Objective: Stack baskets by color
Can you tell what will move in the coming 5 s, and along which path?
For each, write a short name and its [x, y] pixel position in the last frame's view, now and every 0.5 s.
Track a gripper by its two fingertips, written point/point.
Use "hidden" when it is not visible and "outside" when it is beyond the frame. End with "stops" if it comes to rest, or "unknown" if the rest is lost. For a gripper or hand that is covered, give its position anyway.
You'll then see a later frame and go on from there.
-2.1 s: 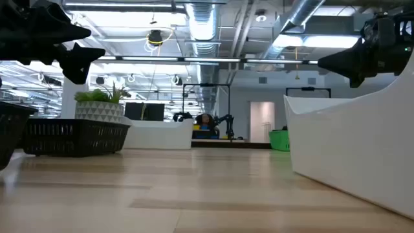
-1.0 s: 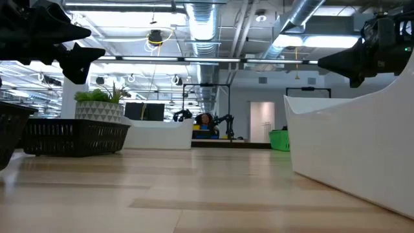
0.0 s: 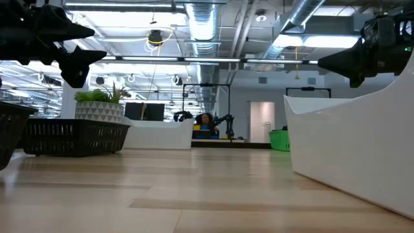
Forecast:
robot's left gripper: [106, 56]/[95, 38] [109, 49]/[100, 29] [117, 25]/[113, 2] [54, 62]/[53, 46] outside outside outside outside outside outside outside

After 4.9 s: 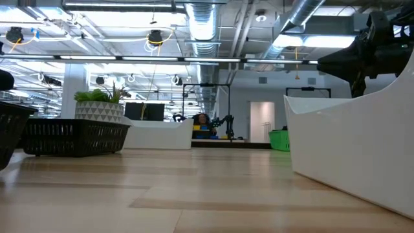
black slotted basket: hidden hidden [25, 1] [44, 31] [70, 76] [80, 98] [78, 97] [77, 100] [78, 102] [75, 103] [77, 125]
robot's left gripper: outside outside outside [95, 43]/[95, 43] [120, 79]/[120, 79] [119, 98]/[119, 98] [122, 97]/[122, 97] [122, 100]/[122, 100] [120, 103]/[120, 103] [116, 103]/[116, 103] [118, 104]/[114, 102]

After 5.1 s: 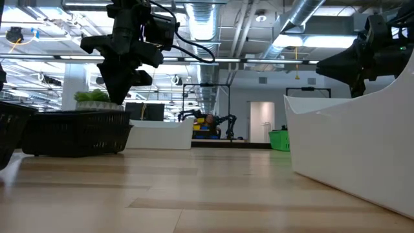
black slotted basket: [5, 135] [5, 135] [5, 135] [5, 135] [6, 135] [8, 135] [8, 127] [26, 70] [53, 80] [81, 89] [68, 98]
robot's left gripper: [118, 104]/[114, 102] [111, 90]/[106, 82] [79, 58]/[64, 45] [39, 93]/[10, 76] [2, 126]/outside outside outside [24, 69]/[24, 69] [95, 74]/[95, 74] [112, 82]/[112, 82] [107, 93]/[107, 93]

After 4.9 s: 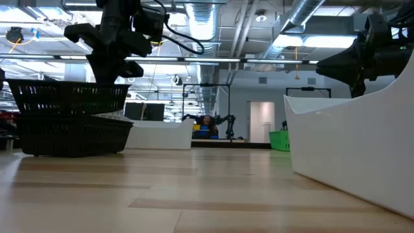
black slotted basket: [78, 132] [78, 132] [78, 132] [78, 132] [78, 132] [69, 132] stops
black slotted basket: [67, 97] [76, 99] [80, 99] [82, 98] [83, 96] [70, 113] [69, 117] [69, 121] [68, 124] stops
robot's left gripper: [104, 93]/[104, 93] [112, 93]/[112, 93] [114, 93]/[114, 93] [116, 93]/[116, 93] [113, 93]/[113, 93] [105, 105]/[105, 105] [105, 105]/[102, 103] [110, 106]/[103, 102] [115, 96]/[114, 95] [110, 108]/[110, 108] [150, 97]/[150, 97]

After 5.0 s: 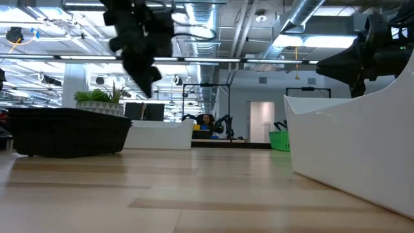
white plastic bin: [367, 141] [367, 141] [367, 141] [367, 141] [359, 122] [325, 124] [279, 118] [230, 83] [190, 60] [171, 72] [162, 91]
robot's left gripper: [150, 97]/[150, 97] [219, 33]/[214, 24] [263, 48]/[267, 39] [313, 77]/[320, 69] [316, 118]/[323, 115] [284, 146]/[285, 146] [241, 122]/[241, 122] [207, 74]/[207, 74] [156, 53]/[157, 53] [139, 82]/[139, 82] [135, 99]/[135, 99]

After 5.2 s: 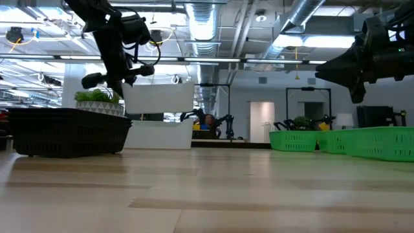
white plastic bin: [158, 98] [161, 105] [163, 113] [169, 122] [174, 127] stops
white plastic bin: [157, 135] [159, 135] [162, 135] [168, 135] [172, 135] stops
white plastic bin: hidden hidden hidden hidden hidden hidden hidden hidden hidden [363, 137] [263, 129]
robot's left gripper: [130, 103]/[130, 103] [128, 104]/[128, 104] [135, 117]/[135, 117] [138, 116]/[144, 115] [150, 99]/[164, 95] [187, 61]/[196, 50] [199, 43]/[207, 27] [200, 39]/[207, 24] [200, 39]/[207, 24] [196, 44]/[202, 29] [185, 54]/[192, 43]
robot's right gripper: [316, 69]/[316, 75] [316, 69]/[316, 75] [316, 69]/[316, 75] [317, 69]/[316, 75] [318, 68]/[317, 75] [343, 47]/[339, 58] [397, 35]/[394, 49] outside outside [322, 141]/[325, 143] [232, 102]/[232, 106]

